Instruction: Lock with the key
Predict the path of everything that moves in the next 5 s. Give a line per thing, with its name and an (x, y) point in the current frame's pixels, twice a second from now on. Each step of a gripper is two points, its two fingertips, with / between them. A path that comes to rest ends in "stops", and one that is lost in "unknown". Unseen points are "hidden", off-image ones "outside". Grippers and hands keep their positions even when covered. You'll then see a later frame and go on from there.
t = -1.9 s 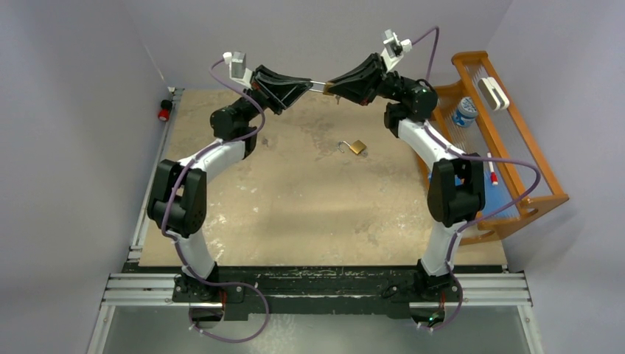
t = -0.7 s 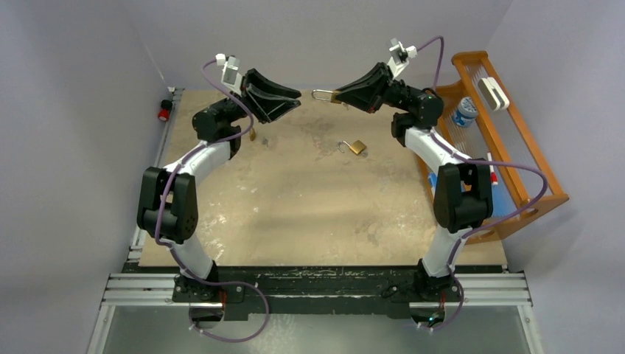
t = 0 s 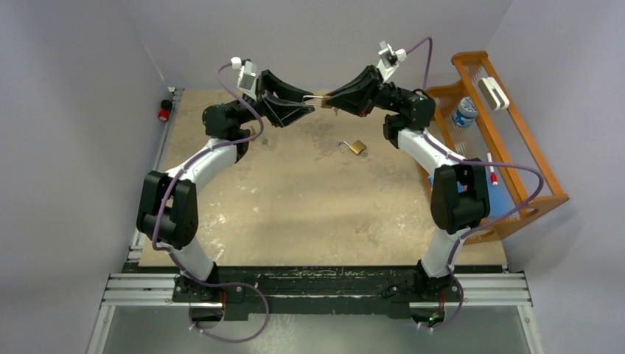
small long-shackle brass padlock: (317, 101) (315, 97) (313, 96) (312, 98) (312, 98) (310, 99) (295, 99) (282, 100) (290, 103) hidden (290, 103)
small keys on ring: (335, 110) (331, 101) (329, 100) (328, 102) (327, 102) (340, 101) (369, 98) (321, 109) (292, 130) (289, 128) (312, 115)
robot's left gripper: (313, 96)/(313, 105) (309, 94)/(309, 96) (306, 94)/(306, 96) (306, 95)/(306, 96) (306, 96)/(306, 97) (305, 97)/(305, 98) (295, 93)/(296, 95) (263, 89)/(265, 89) (236, 117)/(248, 118) (220, 137)/(242, 133) (225, 138)/(247, 134)
robot's right gripper: (326, 98)/(325, 97) (336, 109)/(333, 85) (343, 105)/(349, 78) (325, 114)/(333, 89) (324, 114)/(331, 93) (338, 106)/(339, 105) (376, 94)/(376, 93) (324, 110)/(324, 109) (299, 129)/(299, 128) (285, 121)/(285, 121) (314, 113)/(315, 113)

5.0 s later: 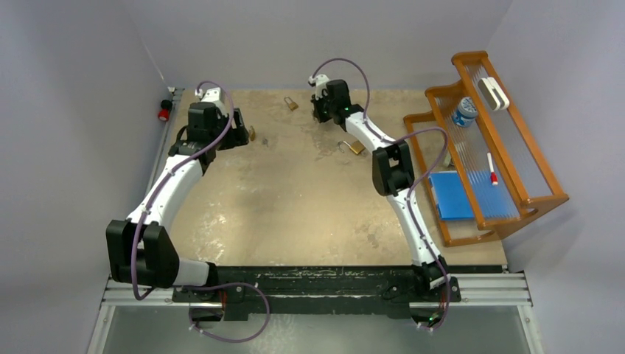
large brass padlock: (355, 147) (355, 147) (355, 147) (355, 147) (355, 147) (355, 147) (354, 146) (346, 156) (334, 167) (326, 152) (326, 152)
single silver key: (364, 154) hidden hidden (364, 154) (364, 154) (364, 154) (364, 154) (356, 163) (344, 176) (340, 163) (340, 161)
robot's left gripper: (225, 138)/(247, 134) (229, 140)/(250, 135) (227, 139)/(250, 134) (227, 138)/(251, 134) (234, 135)/(258, 131) (238, 136)/(262, 132) (240, 138)/(263, 134) (244, 138)/(268, 135) (253, 136)/(276, 133) (269, 131)/(288, 133) (305, 137)/(316, 145)
robot's right gripper: (314, 115)/(314, 115) (304, 111)/(307, 109) (309, 118)/(327, 103) (336, 106)/(359, 91) (344, 148)/(366, 135) (343, 151)/(361, 138) (349, 152)/(364, 142) (352, 150)/(362, 145) (334, 173)/(345, 170) (326, 155)/(335, 150) (326, 154)/(335, 147)

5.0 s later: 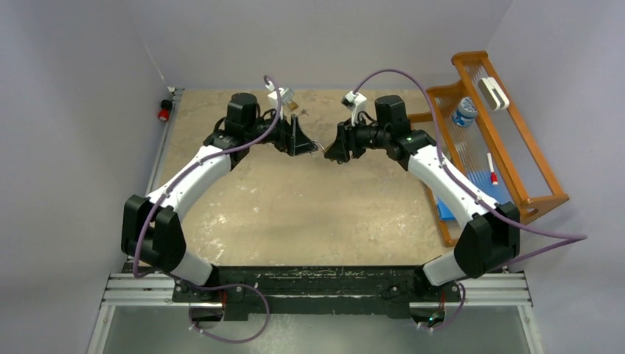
large brass padlock: (326, 152) (324, 152) (327, 131) (329, 105) (322, 104) (319, 102) (321, 108) (325, 115) stops
single silver key: (340, 161) (338, 162) (341, 142) (342, 116) hidden hidden hidden hidden hidden hidden hidden
robot's left gripper: (305, 139)/(317, 146) (314, 142)/(314, 142) (317, 122)/(317, 122) (320, 92)/(320, 93) (310, 87)/(310, 88) (309, 86)/(309, 88) (303, 79)/(304, 96) (302, 85)/(306, 105) (307, 97)/(306, 120) (307, 93)/(310, 116) (311, 111)/(313, 116)
robot's right gripper: (326, 154)/(335, 147) (324, 155)/(331, 149) (336, 127)/(352, 111) (329, 129)/(333, 112) (324, 124)/(327, 104) (318, 110)/(319, 104) (325, 111)/(324, 107) (328, 121)/(326, 118) stops

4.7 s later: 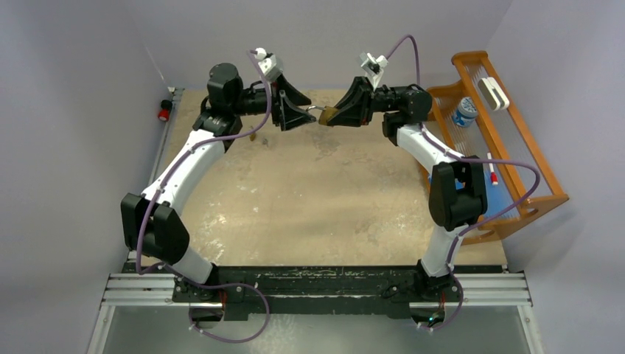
robot's left gripper: (311, 102)/(315, 116) (310, 105)/(315, 125) (304, 90)/(311, 118) (313, 101)/(313, 124) (313, 113)/(313, 115) (314, 112)/(315, 124) (314, 117)/(315, 119) (318, 116)/(318, 118) (320, 113)/(320, 114) (323, 107)/(326, 123) (303, 98)/(309, 118)

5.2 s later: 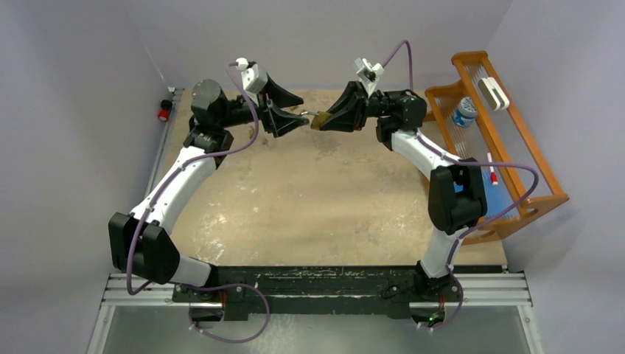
large brass padlock: (317, 118) (317, 118) (318, 118) (318, 115) (318, 112) (318, 107) (317, 101) (314, 98) (310, 96) (310, 99) (313, 103)
robot's left gripper: (303, 100)/(308, 118) (305, 112)/(306, 120) (306, 115)/(306, 116) (308, 111)/(308, 112) (310, 108)/(310, 109) (312, 105)/(313, 107) (313, 102)/(313, 104) (312, 97)/(312, 99) (309, 96)/(309, 98) (304, 95)/(304, 96) (304, 107)/(304, 108)
robot's right gripper: (320, 125)/(318, 121) (320, 124)/(319, 121) (320, 124)/(319, 120) (320, 121)/(319, 117) (319, 118)/(318, 113) (318, 114)/(317, 110) (317, 108)/(316, 104) (313, 104)/(312, 100) (309, 102)/(307, 98) (306, 103)/(305, 100) (314, 108)/(313, 104)

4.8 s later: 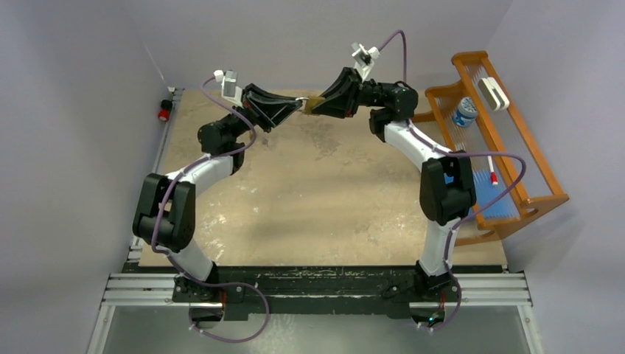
large brass padlock: (311, 105) (316, 102) (316, 108) (311, 110) (310, 110) (310, 109) (310, 107) (309, 106) (307, 107) (300, 105) (292, 111)
single silver key: hidden hidden hidden (323, 112) (323, 112) (323, 111) (323, 109) (322, 108) (321, 108) (326, 102) (332, 103)
robot's left gripper: (301, 101)/(301, 103) (307, 105)/(307, 106) (308, 102)/(309, 103) (302, 107)/(302, 109) (301, 106)/(302, 107) (300, 105)/(301, 106) (300, 103)/(301, 104) (300, 102)/(300, 103) (298, 101)/(299, 103) (281, 89)/(282, 90) (289, 107)/(291, 108)
robot's right gripper: (311, 108)/(309, 105) (317, 104)/(315, 100) (323, 105)/(316, 88) (340, 105)/(338, 84) (331, 110)/(329, 92) (326, 113)/(325, 99) (325, 112)/(325, 101) (326, 108)/(326, 107) (326, 109)/(326, 109) (346, 112)/(346, 112) (334, 106)/(334, 106)

